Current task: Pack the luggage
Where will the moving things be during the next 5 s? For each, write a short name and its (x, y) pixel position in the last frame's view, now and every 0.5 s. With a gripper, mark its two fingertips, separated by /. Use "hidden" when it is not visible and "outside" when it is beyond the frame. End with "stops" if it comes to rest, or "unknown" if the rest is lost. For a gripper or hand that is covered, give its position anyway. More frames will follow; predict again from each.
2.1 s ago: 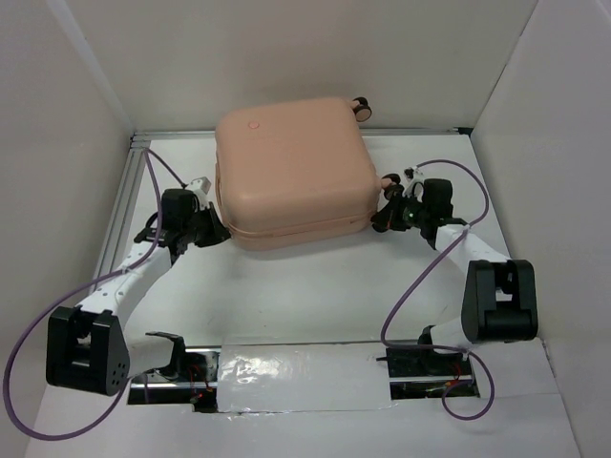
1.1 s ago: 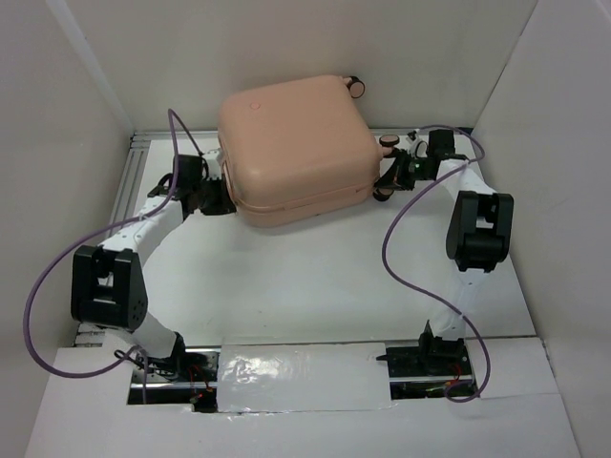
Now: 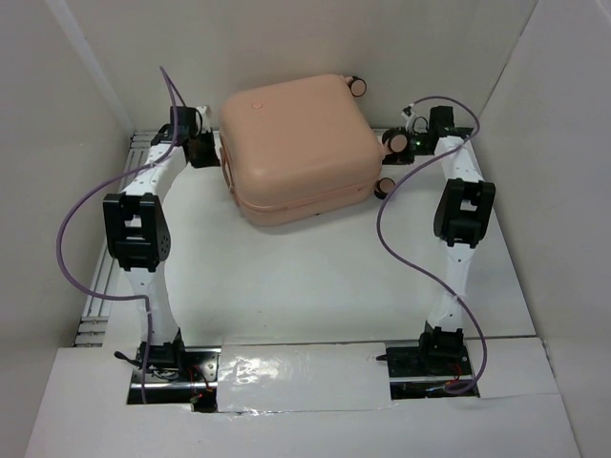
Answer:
pink hard-shell suitcase: (301, 150) (302, 151) (303, 151) (303, 151) (303, 151) (303, 151) (301, 150) (294, 148) (285, 147) stops
robot's left gripper: (219, 164)/(219, 164) (218, 184)/(229, 185) (225, 183)/(232, 186) (231, 186)/(236, 190) (235, 190)/(235, 190) (226, 179)/(227, 180) (221, 155)/(221, 156) (212, 133)/(213, 133) (212, 124)/(213, 124) stops
robot's right gripper: (378, 163)/(378, 163) (372, 149)/(372, 149) (371, 149)/(371, 149) (370, 149)/(370, 149) (370, 148)/(370, 148) (365, 142)/(365, 142) (359, 133)/(359, 133) (352, 129)/(352, 129) (347, 141)/(347, 141) (352, 152)/(352, 152) (349, 128)/(349, 128)

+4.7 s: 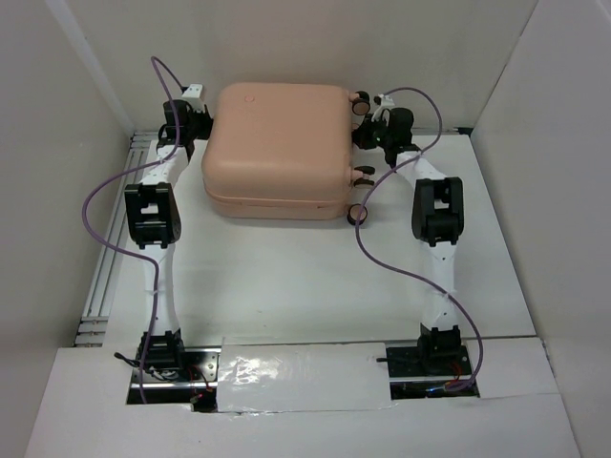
pink hard-shell suitcase: (280, 152) (287, 146) (290, 147) (329, 165) (353, 177) stops
robot's left gripper: (215, 124)/(215, 124) (215, 125)/(216, 125) (216, 130)/(217, 130) (249, 183)/(250, 183) (266, 205)/(266, 205) (263, 202)/(263, 202) (282, 223)/(282, 223) (266, 216)/(266, 216) (258, 208)/(258, 208) (247, 188)/(247, 188) (260, 200)/(260, 200)
robot's right gripper: (351, 135)/(351, 135) (349, 121)/(349, 121) (367, 131)/(385, 135) (379, 70)/(405, 69) (289, 105)/(312, 92) (291, 120)/(313, 106) (284, 122)/(310, 108) (261, 136)/(288, 122) (262, 136)/(287, 123) (268, 132)/(293, 120) (312, 137)/(339, 128)

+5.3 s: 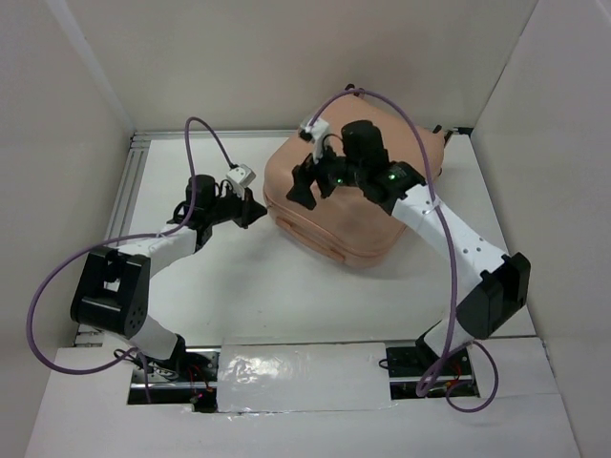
pink hard-shell suitcase: (353, 178) (353, 178) (353, 178) (353, 178) (353, 178) (359, 186) (366, 191) (363, 185) (359, 178) stops
robot's left gripper: (267, 210)/(267, 210) (266, 211)/(266, 211) (264, 210)/(264, 210) (263, 210)/(263, 210) (262, 210)/(262, 210) (264, 218)/(264, 218) (271, 207)/(271, 207) (279, 191)/(279, 191) (269, 181)/(269, 181) (268, 200)/(268, 200) (269, 215)/(269, 215)
robot's right gripper: (288, 195)/(306, 172) (287, 247)/(306, 224) (285, 254)/(307, 234) (283, 248)/(301, 232) (299, 239)/(300, 237) (314, 257)/(317, 254) (338, 266)/(341, 263) (330, 268)/(344, 253) (305, 142)/(341, 131) (436, 127)/(467, 145) (443, 137)/(467, 157)

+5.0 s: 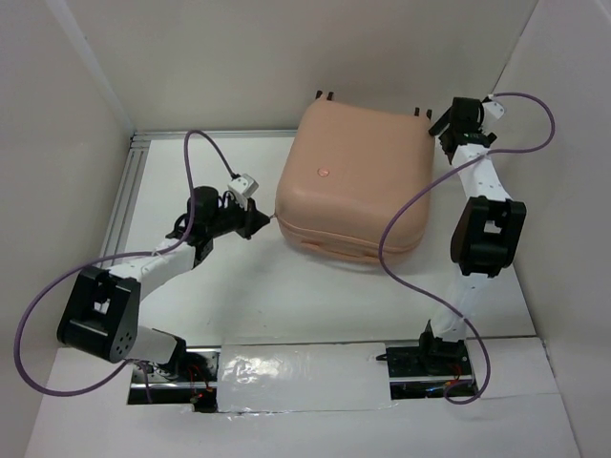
pink hard-shell suitcase: (355, 180) (351, 175) (347, 166) (347, 166) (347, 166) (363, 170) (358, 164) (350, 159) stops
robot's left gripper: (269, 218)/(269, 218) (265, 205)/(265, 205) (270, 179)/(270, 179) (275, 158)/(275, 158) (283, 154)/(283, 154) (291, 183)/(291, 183) (289, 176)/(289, 176) (275, 153)/(275, 153) (269, 161)/(274, 163) (230, 92)/(248, 91) (265, 145)/(279, 142)
robot's right gripper: (440, 133)/(463, 154) (404, 93)/(422, 105) (401, 87)/(421, 100) (419, 94)/(445, 111) (428, 138)/(450, 158) (413, 112)/(433, 128) (409, 100)/(430, 114) (405, 98)/(431, 108) (389, 101)/(415, 107) (424, 131)/(452, 145) (419, 150)/(444, 165)

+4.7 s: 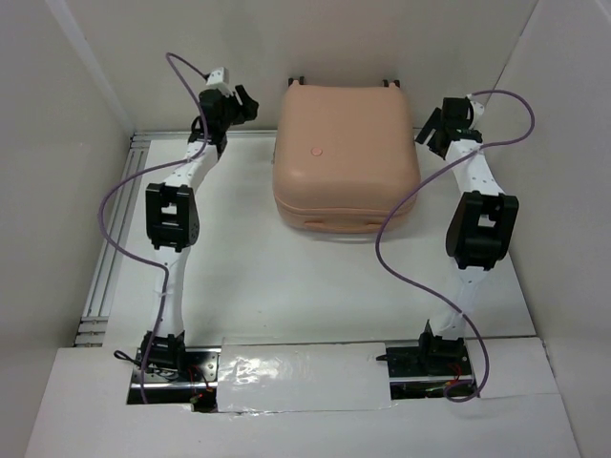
pink hard-shell suitcase: (347, 158) (347, 158) (355, 164) (369, 185) (366, 204) stops
robot's left gripper: (240, 107)/(257, 103) (268, 146)/(281, 147) (276, 156)/(286, 161) (314, 213)/(320, 223) (315, 236)/(317, 250) (232, 173)/(249, 188) (242, 199)/(249, 207) (280, 216)/(281, 226) (278, 222)/(279, 232) (268, 217)/(269, 226) (278, 218)/(277, 227)
robot's right gripper: (425, 142)/(451, 157) (418, 146)/(443, 159) (415, 138)/(441, 144) (412, 129)/(439, 128) (350, 114)/(377, 109) (408, 99)/(443, 102) (418, 158)/(449, 168) stops

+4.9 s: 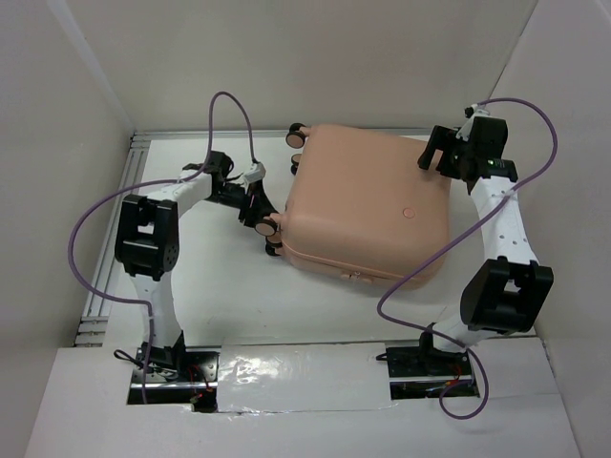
pink hard-shell suitcase: (366, 206) (366, 206) (366, 206) (365, 207) (364, 208) (364, 210) (366, 213) (356, 210) (346, 207) (336, 203) (325, 198)
robot's left gripper: (278, 217)/(277, 226) (281, 224)/(280, 232) (284, 228)/(283, 231) (282, 230)/(282, 230) (277, 240)/(277, 240) (277, 241)/(277, 241) (280, 254)/(280, 254) (271, 257)/(271, 257) (268, 261)/(268, 261) (272, 267)/(272, 267) (276, 272)/(276, 272)
robot's right gripper: (419, 161)/(450, 169) (420, 158)/(450, 167) (420, 157)/(450, 165) (414, 157)/(445, 161) (335, 177)/(352, 166) (290, 239)/(294, 234) (291, 269)/(293, 265) (273, 263)/(275, 261) (272, 265)/(273, 265) (280, 268)/(281, 268) (288, 266)/(288, 266)

